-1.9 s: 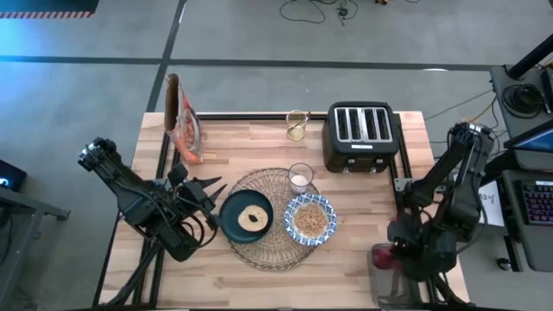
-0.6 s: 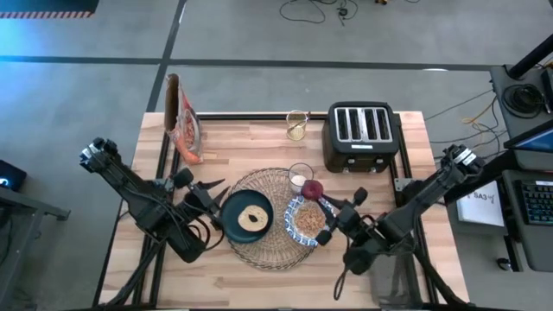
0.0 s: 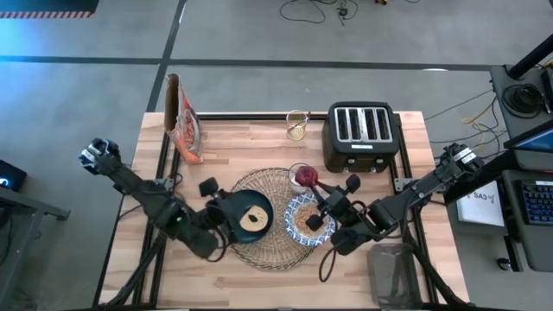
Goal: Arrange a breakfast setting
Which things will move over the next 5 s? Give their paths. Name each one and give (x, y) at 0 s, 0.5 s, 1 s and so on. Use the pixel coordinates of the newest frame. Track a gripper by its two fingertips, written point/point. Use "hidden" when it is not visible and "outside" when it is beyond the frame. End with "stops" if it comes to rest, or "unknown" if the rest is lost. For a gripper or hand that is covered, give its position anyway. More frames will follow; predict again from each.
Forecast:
dark red fruit: (306, 176) (284, 192) (273, 191) (275, 192) (277, 194) (280, 195) (284, 196) (283, 195) (257, 213) (233, 227) (235, 212)
robot's left gripper: (246, 192)/(252, 204) (266, 187)/(273, 201) (267, 186)/(272, 199) (269, 188)/(274, 202) (270, 187)/(275, 201) (277, 190)/(282, 204) (282, 191)/(285, 204) (283, 194)/(285, 202) (281, 189)/(286, 209) (287, 190)/(291, 205) (243, 161)/(253, 169)
robot's right gripper: (311, 184)/(313, 181) (292, 197)/(293, 193) (278, 195)/(279, 191) (274, 206)/(273, 202) (275, 204)/(275, 200) (278, 206)/(278, 202) (279, 207)/(278, 204) (279, 207)/(278, 203) (282, 203)/(282, 199) (279, 207)/(278, 204) (303, 196)/(303, 191)

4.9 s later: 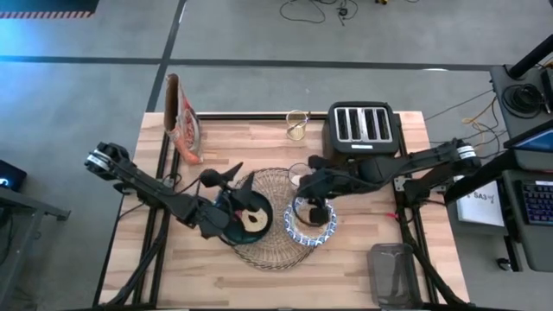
robot's left gripper: (243, 162)/(253, 170) (258, 164)/(265, 174) (252, 187)/(253, 197) (237, 197)/(237, 207) (230, 209)/(230, 218) (229, 211)/(229, 221) (229, 212)/(228, 222) (229, 218)/(226, 228) (233, 210)/(231, 224) stops
robot's right gripper: (296, 196)/(296, 192) (323, 177)/(325, 167) (341, 162)/(346, 151) (354, 167)/(360, 158) (352, 175)/(357, 167) stops

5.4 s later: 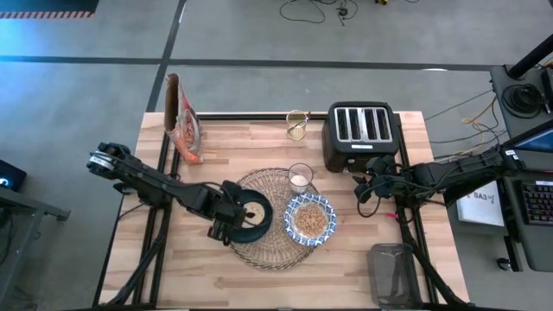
dark red fruit: hidden (254, 180) (270, 171) (274, 176) hidden hidden (275, 179) stops
robot's left gripper: (238, 207)/(233, 220) (257, 175)/(255, 188) (272, 162)/(270, 174) (278, 169)/(276, 181) (276, 182)/(273, 194) (278, 176)/(275, 191) (279, 171)/(277, 186) (292, 144)/(294, 160) (305, 120)/(309, 135) (311, 110)/(319, 123) (306, 105)/(315, 115)

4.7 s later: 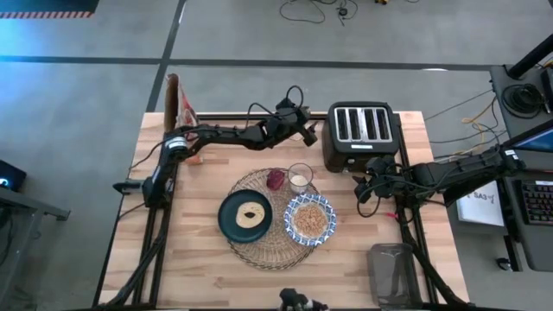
robot's left gripper: (309, 107)/(318, 118) (305, 104)/(313, 112) (309, 108)/(311, 111) (312, 110)/(312, 111) (311, 112)/(311, 112) (311, 111)/(311, 111) (312, 110)/(312, 110) (311, 110)/(311, 110) (305, 113)/(305, 113) (308, 124)/(308, 125) (304, 117)/(310, 124)

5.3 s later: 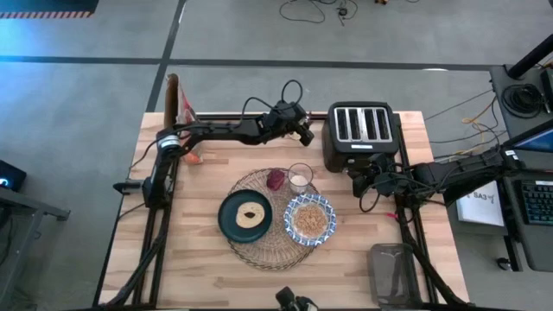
iridescent metal spoon: (299, 124) (299, 124) (299, 124) (299, 123) (301, 121) (303, 118) (313, 117) (318, 152) (320, 199) (324, 201) (327, 202)
robot's left gripper: (307, 114)/(313, 120) (308, 111)/(314, 116) (309, 112)/(312, 115) (310, 114)/(310, 114) (309, 108)/(309, 108) (309, 105)/(309, 105) (320, 111)/(320, 111) (318, 113)/(318, 113) (317, 122)/(317, 122) (314, 125)/(314, 125) (311, 132)/(311, 132)
robot's right gripper: (348, 173)/(354, 168) (348, 173)/(354, 168) (348, 173)/(354, 168) (348, 173)/(354, 168) (348, 173)/(354, 168) (348, 174)/(354, 169) (347, 175)/(353, 170) (345, 173)/(351, 167) (344, 172)/(351, 166) (341, 180)/(346, 173) (340, 184)/(344, 177)

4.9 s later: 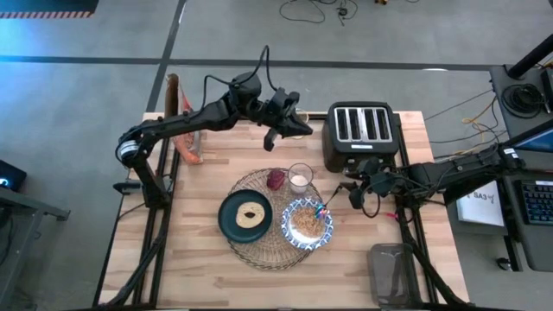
iridescent metal spoon: (327, 202) (327, 202) (327, 202) (327, 202) (327, 203) (326, 202) (324, 199) (327, 200) (339, 208) (346, 223) (342, 228)
robot's left gripper: (312, 131)/(312, 131) (308, 138)/(308, 138) (305, 139)/(305, 139) (287, 133)/(287, 133) (277, 126)/(277, 126) (274, 126)/(274, 126) (274, 126)/(274, 126) (272, 126)/(272, 126) (271, 132)/(271, 132) (259, 130)/(259, 130) (243, 127)/(243, 127)
robot's right gripper: (340, 183)/(344, 175) (340, 191)/(343, 179) (345, 203)/(341, 191) (338, 206)/(333, 194) (332, 208)/(327, 197) (329, 202)/(327, 198) (327, 199)/(327, 198) (331, 194)/(331, 193) (339, 202)/(340, 201) (345, 222)/(345, 222) (342, 229)/(342, 228)

